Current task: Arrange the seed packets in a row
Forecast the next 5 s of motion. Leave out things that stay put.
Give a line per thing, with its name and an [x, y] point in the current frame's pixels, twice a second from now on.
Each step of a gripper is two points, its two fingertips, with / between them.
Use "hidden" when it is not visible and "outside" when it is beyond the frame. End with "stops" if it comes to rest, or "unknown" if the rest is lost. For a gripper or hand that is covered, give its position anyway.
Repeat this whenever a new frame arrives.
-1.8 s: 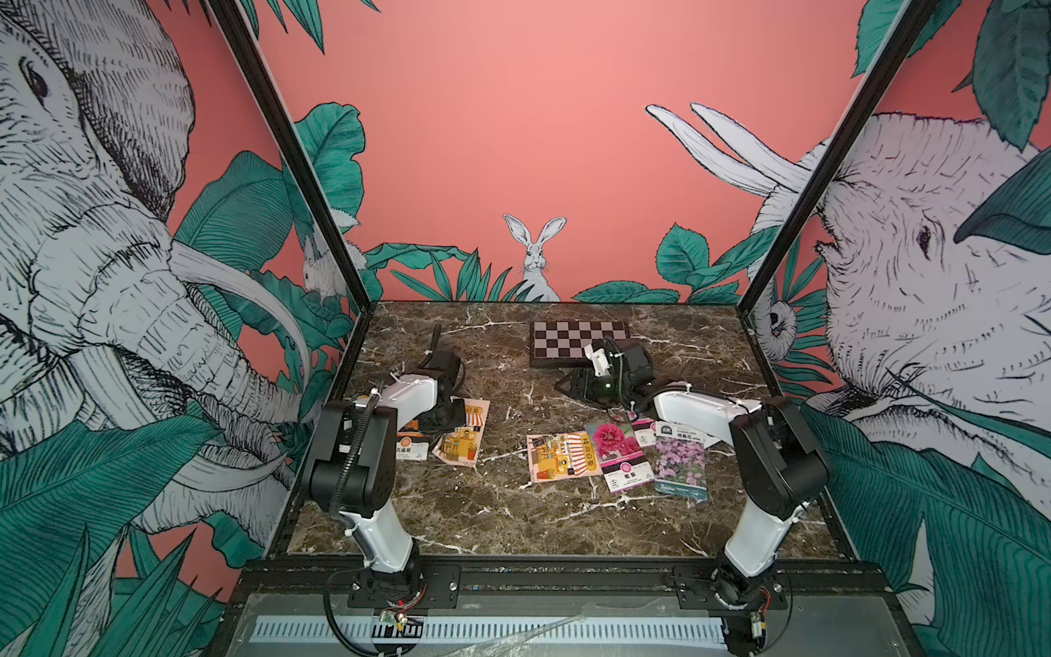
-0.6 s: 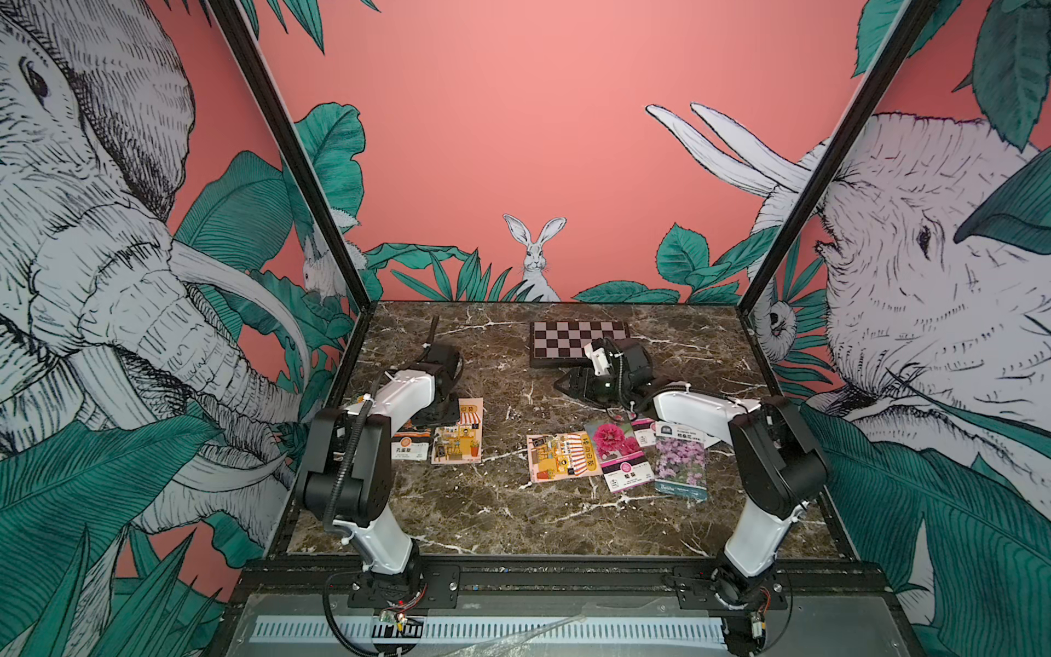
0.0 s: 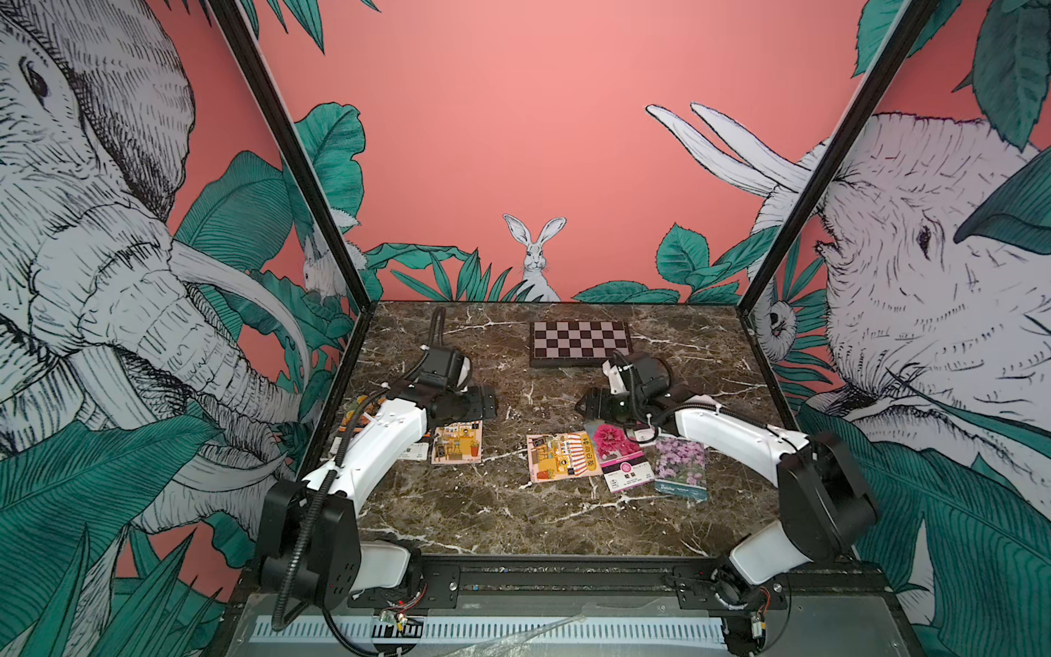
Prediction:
yellow striped seed packet: [563, 455] [563, 455] [563, 455] [560, 446] [546, 399] [539, 373] [542, 376] [546, 379] [541, 388] [523, 404] [511, 414]
robot's left gripper: [460, 412]/[497, 404] [515, 442]/[539, 436] [527, 446]/[542, 443] [538, 447]/[540, 446] [520, 413]/[520, 413] [520, 356]/[520, 356] [511, 340]/[511, 340] [501, 357]/[508, 349] [456, 374]/[487, 358] [428, 366]/[469, 363] [426, 370]/[467, 368]
robot's right gripper: [576, 407]/[598, 414] [568, 446]/[587, 451] [569, 451]/[587, 456] [564, 446]/[581, 452] [554, 425]/[574, 435] [538, 367]/[547, 382] [539, 345]/[541, 354] [544, 349]/[544, 349] [559, 390]/[559, 390] [531, 403]/[531, 403] [515, 411]/[515, 411]

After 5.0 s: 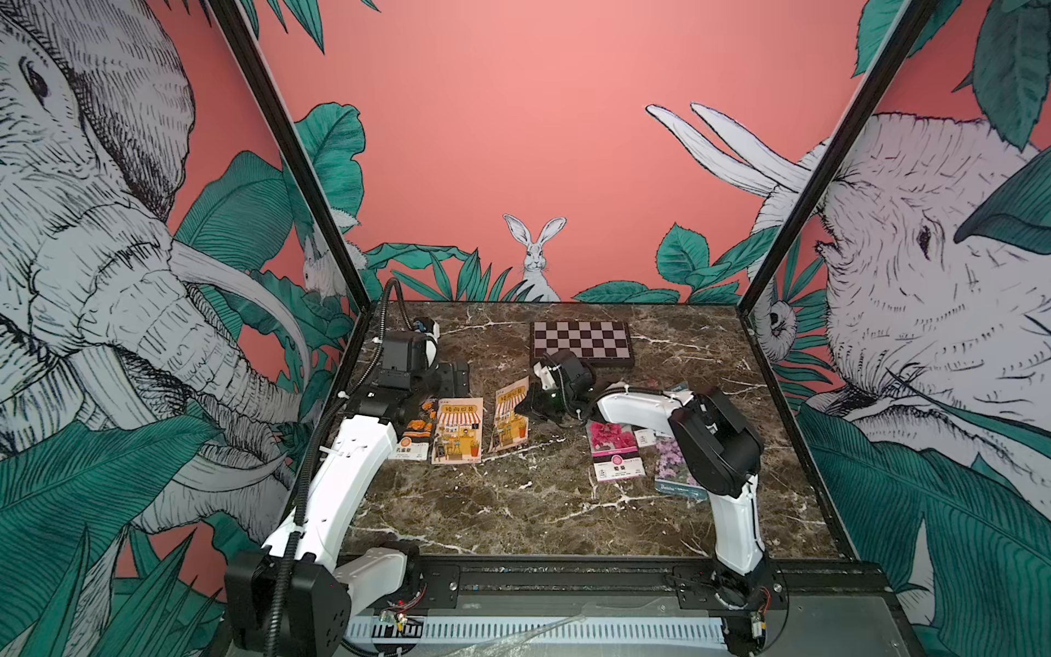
pink flower seed packet: [614, 447] [614, 447] [614, 447] [614, 447] [614, 447] [614, 447] [614, 447] [610, 444] [605, 437] [597, 423] [584, 408]
robot's left gripper: [426, 370]/[467, 368] [428, 371]/[469, 369] [430, 372]/[471, 371] [429, 373]/[470, 371] [419, 373]/[459, 366] [451, 381]/[482, 371] [531, 412]/[558, 404] [571, 442]/[589, 437] [585, 435]/[595, 431] [588, 427]/[588, 427] [579, 403]/[579, 403]
robot's right gripper: [515, 411]/[515, 411] [510, 416]/[510, 417] [507, 419]/[509, 420] [510, 416]/[522, 422] [548, 398]/[575, 406] [619, 419]/[651, 429] [613, 437]/[638, 451] [611, 444]/[630, 455] [599, 436]/[615, 447] [600, 432]/[617, 444] [588, 404]/[601, 422]

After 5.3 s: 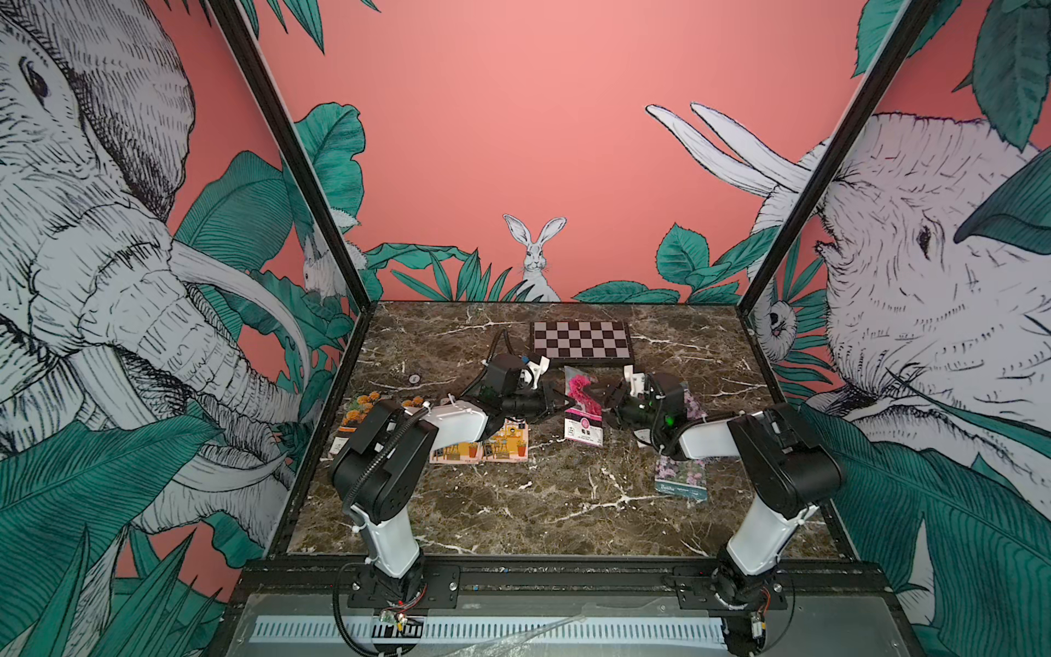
pink flower seed packet: [583, 406] [583, 402] [577, 406] [573, 416] [567, 424] [558, 426] [550, 427] stops
robot's left gripper: [575, 404]/[575, 404] [570, 400]/[570, 400] [562, 405]/[562, 405] [540, 415]/[554, 408] [495, 408]/[529, 401] [490, 411]/[525, 404] [492, 412]/[526, 405] [492, 413]/[526, 405] [494, 412]/[527, 403] [562, 403]/[591, 393] [602, 411]/[624, 402]
robot's right gripper: [585, 390]/[591, 406] [585, 384]/[589, 398] [587, 394]/[589, 398] [590, 407]/[590, 407] [578, 413]/[578, 413] [571, 417]/[571, 417] [562, 414]/[565, 416] [562, 413]/[574, 422] [608, 396]/[631, 407] [651, 400]/[675, 412] [659, 406]/[680, 417]

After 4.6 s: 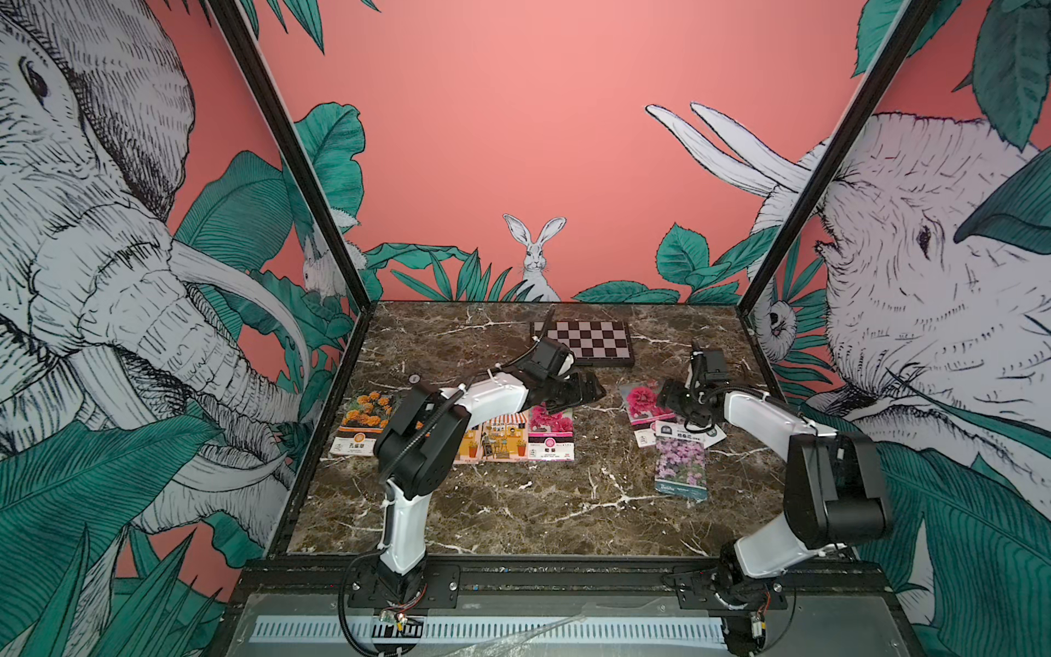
pink flower seed packet: [649, 414] [643, 414] [637, 414] [631, 413] [626, 411] [621, 409] [620, 408] [618, 406] [617, 405] [617, 404] [610, 416]
robot's left gripper: [576, 403]/[605, 393] [605, 410]/[624, 402] [614, 410]/[626, 404] [614, 410]/[626, 404] [592, 401]/[603, 396] [597, 404]/[605, 401] [614, 412]/[620, 410] [611, 411]/[617, 409] [607, 410]/[613, 409] [596, 405]/[610, 400] [542, 378]/[574, 373]
robot's right gripper: [657, 398]/[681, 411] [659, 406]/[679, 417] [647, 408]/[660, 417] [643, 410]/[654, 418] [637, 410]/[645, 417] [640, 411]/[646, 416] [637, 410]/[643, 414] [630, 405]/[634, 409] stops

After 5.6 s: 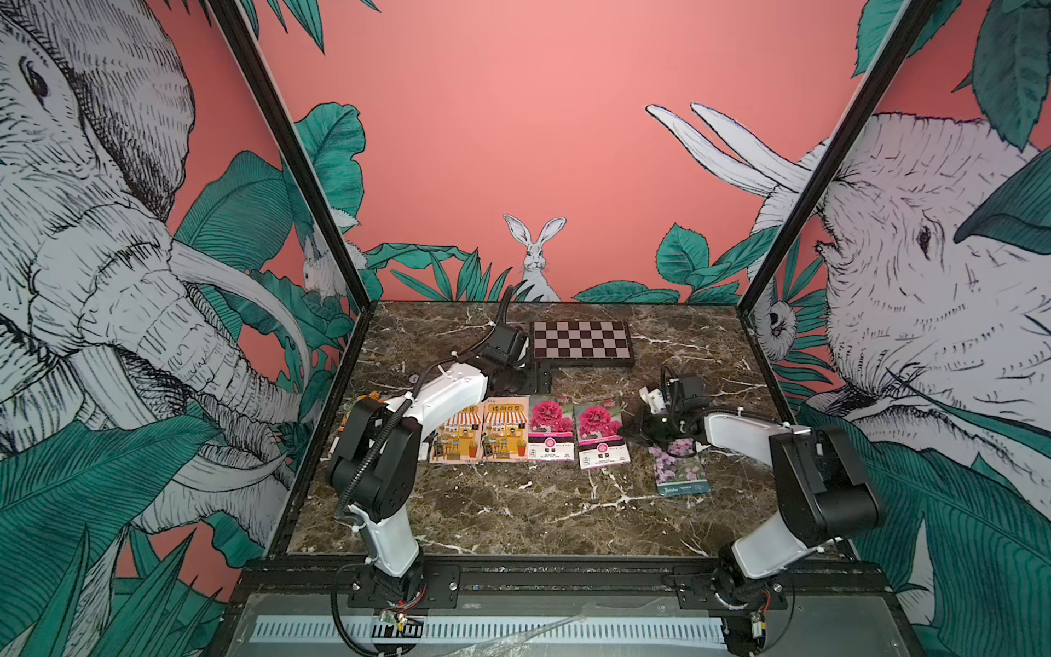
purple flower seed packet: [675, 458] [675, 458] [675, 458] [675, 458] [675, 458] [677, 458] [675, 456] [669, 452] [655, 433] [632, 401] [624, 394]
purple flower seed packet: [686, 417] [686, 417] [686, 417] [686, 417] [686, 417] [686, 417] [686, 417] [686, 417] [686, 417] [682, 407] [675, 390]
robot's left gripper: [516, 384]/[551, 381] [516, 385]/[551, 382] [516, 385]/[551, 382] [520, 387]/[555, 383] [555, 399]/[585, 392] [631, 441]/[652, 436] [641, 450]/[656, 445] [654, 449]/[658, 448] [640, 428]/[641, 427] [611, 397]/[613, 396] [605, 392]/[606, 392]
robot's right gripper: [618, 432]/[618, 432] [616, 428]/[616, 428] [612, 426]/[618, 431] [638, 414]/[661, 426] [663, 428]/[689, 440] [676, 442]/[701, 456] [673, 455]/[694, 468] [670, 450]/[689, 464] [676, 428]/[696, 443] [665, 410]/[683, 424] [653, 376]/[670, 389]

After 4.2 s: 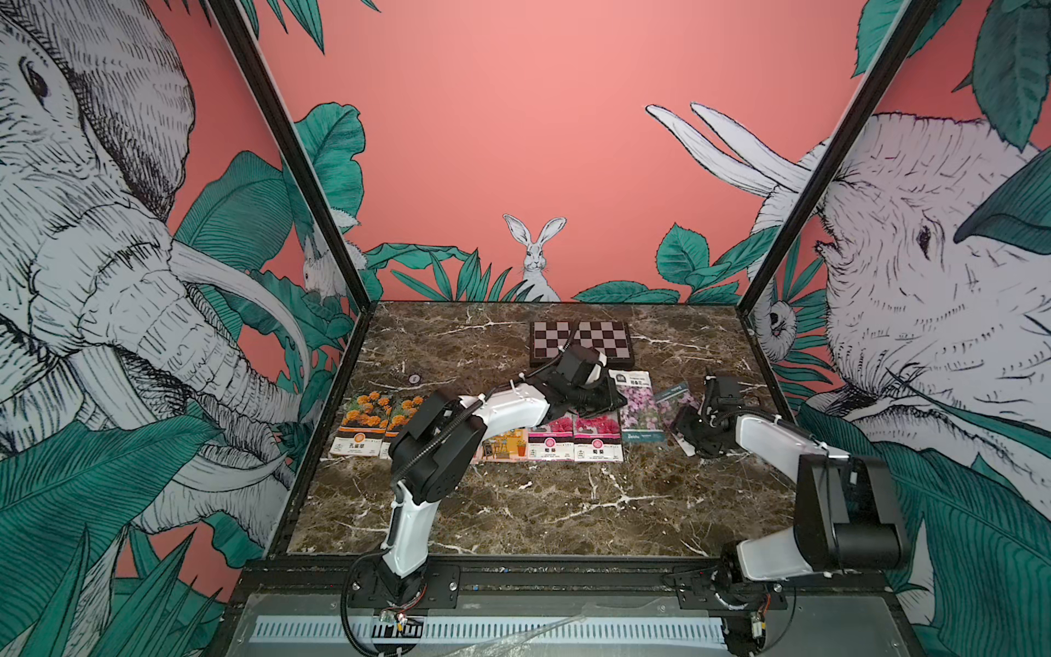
purple flower seed packet: [637, 406] [629, 398] [621, 391] [617, 380] [619, 373] [614, 375] [615, 387] [635, 416] [640, 424] stops
purple flower seed packet: [686, 417] [680, 400] [673, 383] [668, 374] stops
robot's left gripper: [627, 403]/[628, 403] [606, 395]/[607, 395] [604, 391]/[605, 390] [602, 372]/[603, 371] [605, 372]/[605, 371] [599, 377]/[600, 376] [589, 382]/[596, 377] [533, 394]/[564, 386] [522, 393]/[556, 386] stops
robot's right gripper: [671, 425]/[690, 439] [660, 394]/[677, 407] [652, 367]/[669, 380] [634, 358]/[639, 372] [624, 357]/[626, 371] [622, 363]/[624, 370] [625, 375]/[625, 375] [649, 409]/[649, 409] [650, 412]/[651, 413] [650, 413]/[657, 418] [666, 404]/[691, 417]

